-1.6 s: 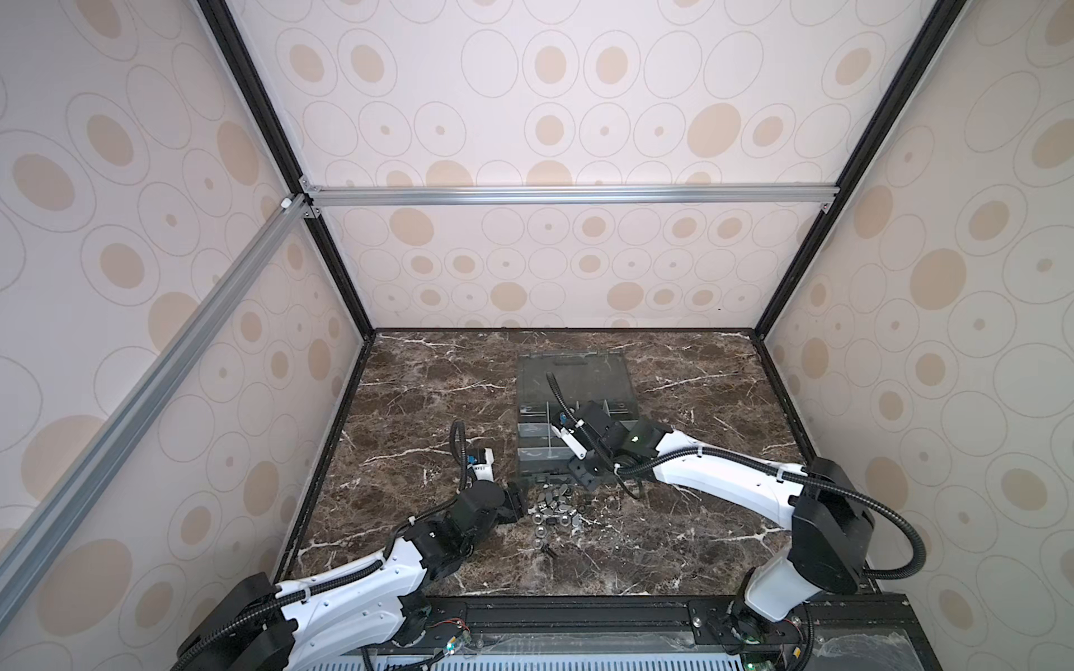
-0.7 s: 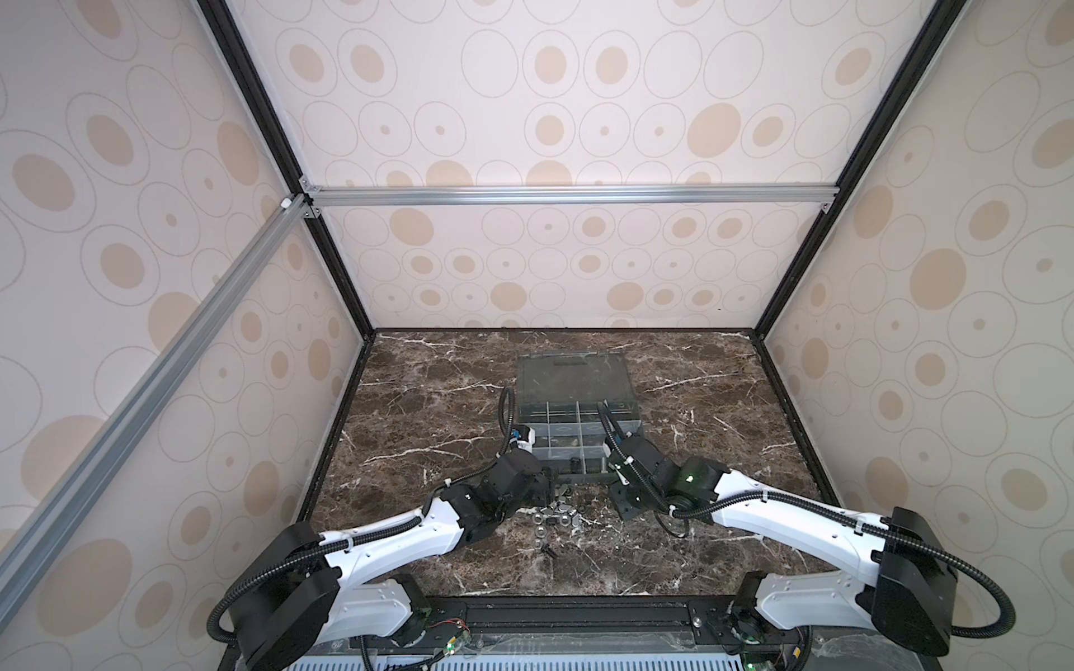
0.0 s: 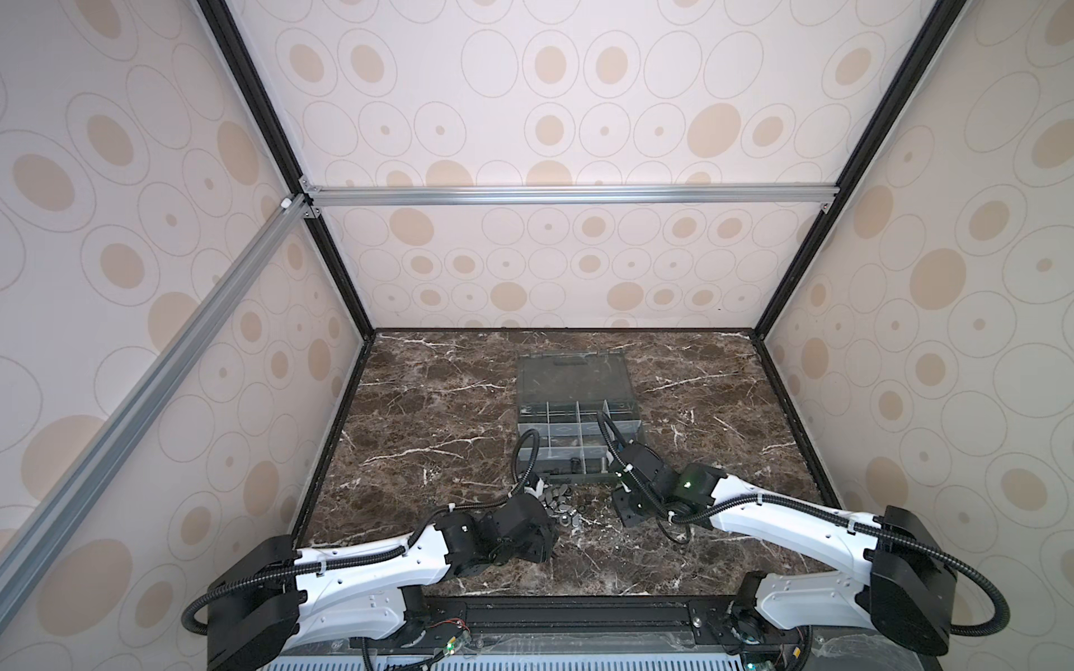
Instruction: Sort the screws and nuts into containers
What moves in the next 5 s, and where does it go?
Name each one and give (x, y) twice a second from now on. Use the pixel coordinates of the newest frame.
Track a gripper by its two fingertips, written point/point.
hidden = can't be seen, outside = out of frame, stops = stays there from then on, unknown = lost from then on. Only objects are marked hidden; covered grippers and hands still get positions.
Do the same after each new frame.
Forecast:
left gripper: (552, 552)/(552, 533) (563, 563)/(566, 545) (573, 567)/(578, 551) (568, 568)/(573, 555) (566, 566)/(569, 558) (569, 546)/(571, 539) (573, 524)/(573, 517) (577, 501)/(575, 495) (572, 471)/(571, 466) (573, 470)/(571, 463) (563, 476)/(560, 464)
right gripper: (626, 523)/(616, 502) (634, 530)/(624, 507) (644, 540)/(633, 514) (646, 543)/(636, 516) (643, 542)/(633, 515) (640, 538)/(630, 512) (637, 533)/(627, 508) (634, 528)/(624, 505) (632, 523)/(622, 500) (622, 515)/(613, 494) (615, 509)/(605, 488)

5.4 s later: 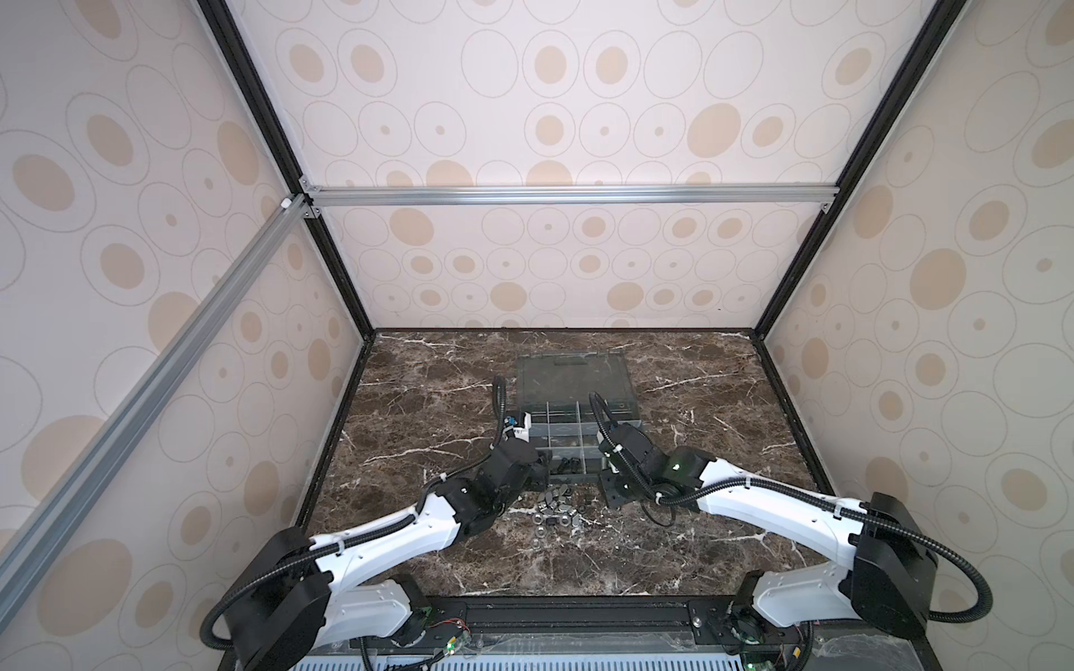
left gripper: (550, 483)/(547, 466) (527, 501)/(521, 481) (510, 507)/(507, 482) (504, 513)/(504, 485) (506, 514)/(506, 485) stops
right gripper: (611, 505)/(601, 485) (616, 521)/(606, 498) (603, 531)/(592, 508) (579, 531)/(567, 509) (573, 524)/(562, 505) (583, 514)/(572, 495) (583, 515)/(573, 497) (582, 513)/(575, 501) (571, 486)/(566, 478) (545, 447)/(540, 440) (558, 455)/(551, 445)

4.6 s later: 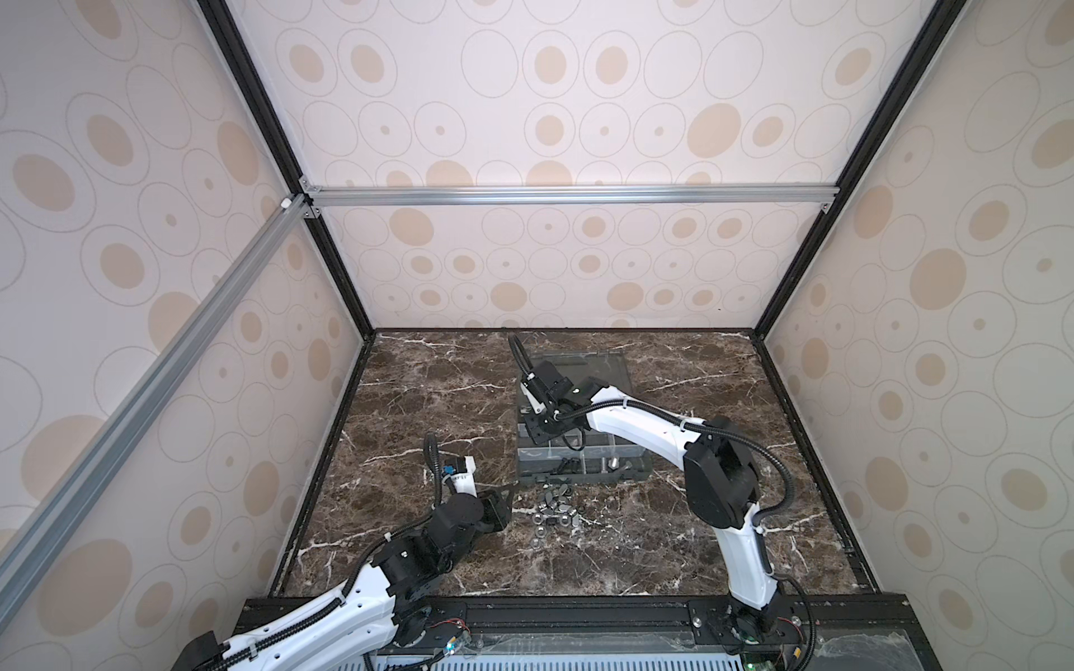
right gripper: (539, 441)/(534, 434) (562, 458)/(555, 447) (586, 475)/(576, 460) (614, 519)/(604, 500) (602, 533)/(592, 516) (589, 527)/(579, 510) (579, 520)/(569, 505) (571, 515)/(566, 507) (557, 476)/(552, 469) (542, 451)/(537, 445) (536, 451)/(529, 443)

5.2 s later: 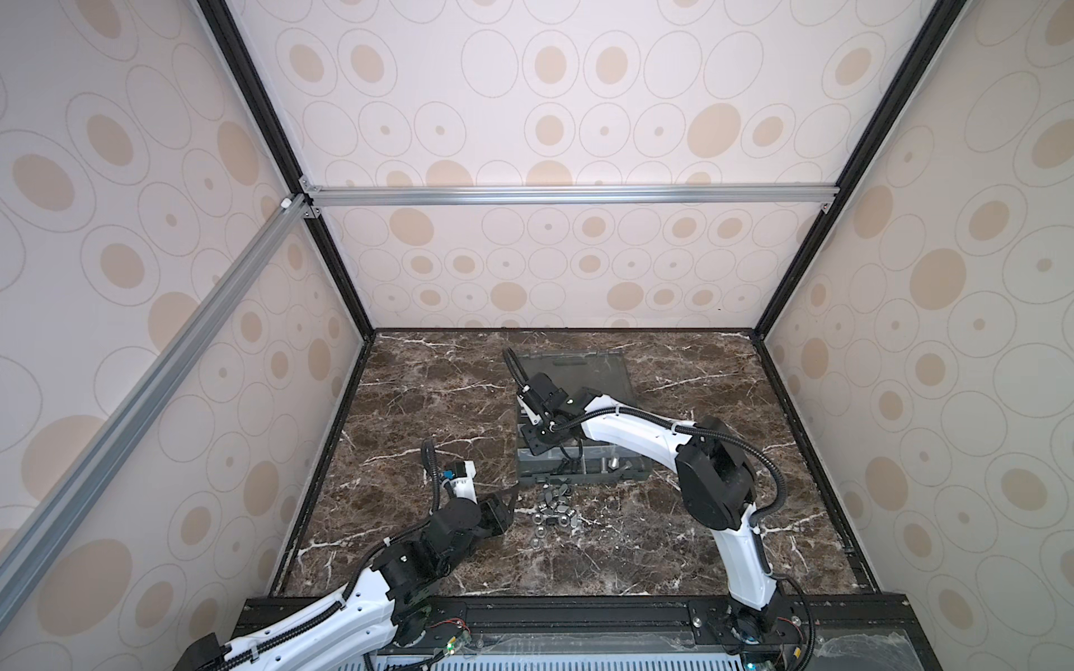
left gripper: (510, 520)/(517, 490) (517, 525)/(519, 498) (532, 528)/(532, 504) (547, 531)/(545, 510) (561, 534)/(558, 516) (569, 537)/(567, 520) stops
right gripper: (537, 451)/(529, 441) (552, 451)/(542, 440) (579, 476)/(570, 460) (606, 500)/(597, 481) (628, 521)/(620, 499) (630, 525)/(622, 501) (632, 527)/(623, 504) stops

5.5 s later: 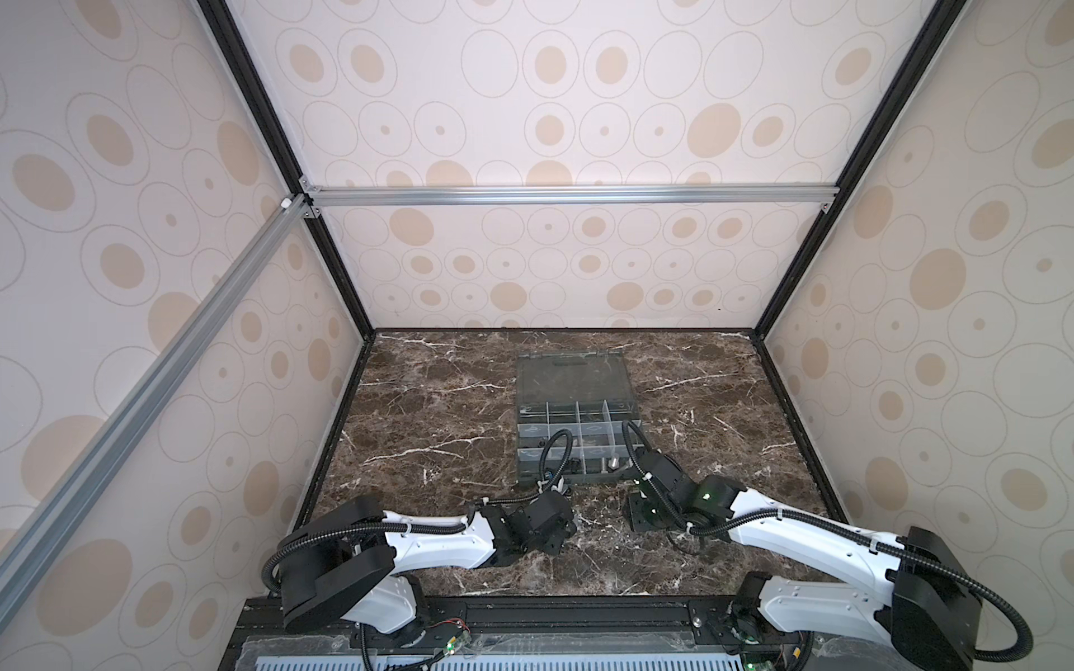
left gripper: (566, 535)/(564, 528) (562, 525)/(560, 518) (548, 477)/(545, 470) (543, 453)/(541, 445) (538, 459)/(539, 446) (529, 472)/(531, 453) (513, 493)/(517, 470) (499, 511)/(504, 485) (496, 517)/(502, 492) stops
right gripper: (636, 530)/(629, 507) (636, 532)/(629, 508) (639, 532)/(631, 509) (645, 535)/(637, 510) (642, 534)/(634, 509) (629, 529)/(622, 505) (603, 517)/(594, 498) (579, 508)/(569, 492) (564, 507)/(553, 492) stops

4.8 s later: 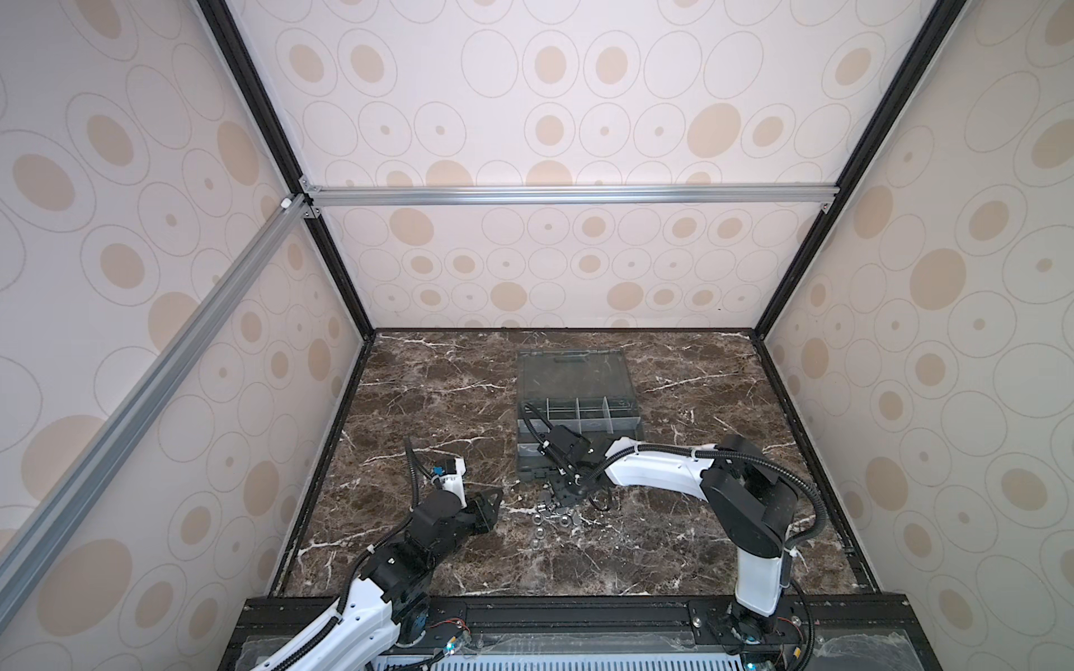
left gripper: (493, 518)/(500, 492) (493, 520)/(500, 493) (493, 520)/(500, 493) (493, 520)/(500, 493) (495, 520)/(502, 495) (496, 522)/(502, 496) (500, 524)/(506, 499) (511, 526)/(514, 503) (525, 524)/(527, 504) (538, 522)/(539, 505) (547, 521)/(547, 505)
right gripper: (559, 500)/(554, 493) (566, 503)/(561, 497) (555, 471)/(550, 465) (537, 448)/(532, 441) (534, 443)/(525, 433) (565, 472)/(555, 458) (606, 503)/(597, 484) (621, 531)/(615, 507) (623, 536)/(617, 511) stops

